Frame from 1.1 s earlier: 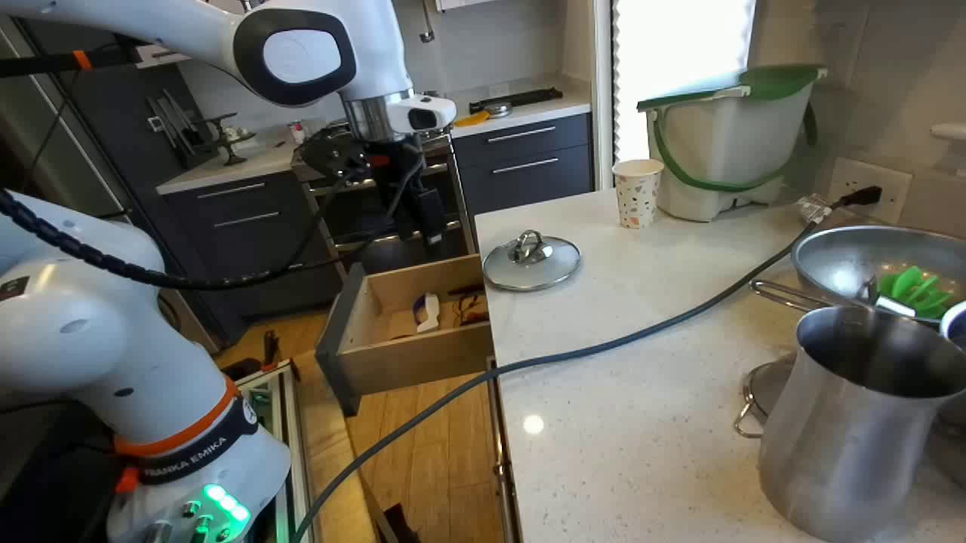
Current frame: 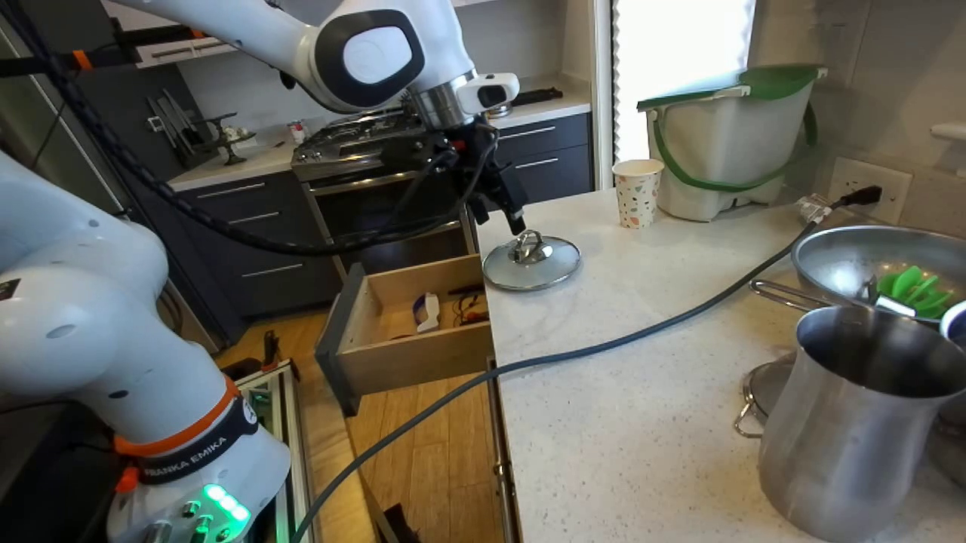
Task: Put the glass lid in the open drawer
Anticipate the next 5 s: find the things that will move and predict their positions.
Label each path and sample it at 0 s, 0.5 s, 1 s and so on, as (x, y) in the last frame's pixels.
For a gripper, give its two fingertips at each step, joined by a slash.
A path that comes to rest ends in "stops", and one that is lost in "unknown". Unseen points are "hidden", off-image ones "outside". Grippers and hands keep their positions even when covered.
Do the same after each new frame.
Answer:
glass lid: (531, 261) (532, 261) (533, 260) (518, 251) (481, 241) (452, 261) (423, 281) (433, 296) (448, 310) stops
gripper: (519, 232)/(485, 224) (545, 246)/(516, 238) (539, 249)/(530, 246) (526, 242)/(522, 240) (474, 219)/(471, 218) (420, 237)/(416, 236) (418, 269)/(414, 269) (444, 292)/(440, 291) (455, 301)/(450, 300) (467, 283)/(440, 280) (459, 240)/(420, 235)

